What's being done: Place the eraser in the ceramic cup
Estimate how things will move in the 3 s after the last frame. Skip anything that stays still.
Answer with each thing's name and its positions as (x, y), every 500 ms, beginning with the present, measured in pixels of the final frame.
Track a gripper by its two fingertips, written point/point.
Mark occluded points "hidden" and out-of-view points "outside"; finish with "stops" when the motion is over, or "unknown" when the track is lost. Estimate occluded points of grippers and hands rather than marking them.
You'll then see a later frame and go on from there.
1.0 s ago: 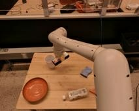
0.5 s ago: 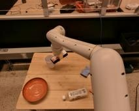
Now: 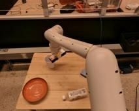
small eraser: (59, 56) (57, 54) (56, 54) (55, 53) (55, 53) hidden hidden
robot's right gripper: (56, 57)/(55, 57) (54, 56)/(53, 56) (55, 57)/(51, 54) (56, 57)/(49, 52) (54, 56)/(50, 53) (56, 57)/(48, 51) (56, 57)/(48, 51)

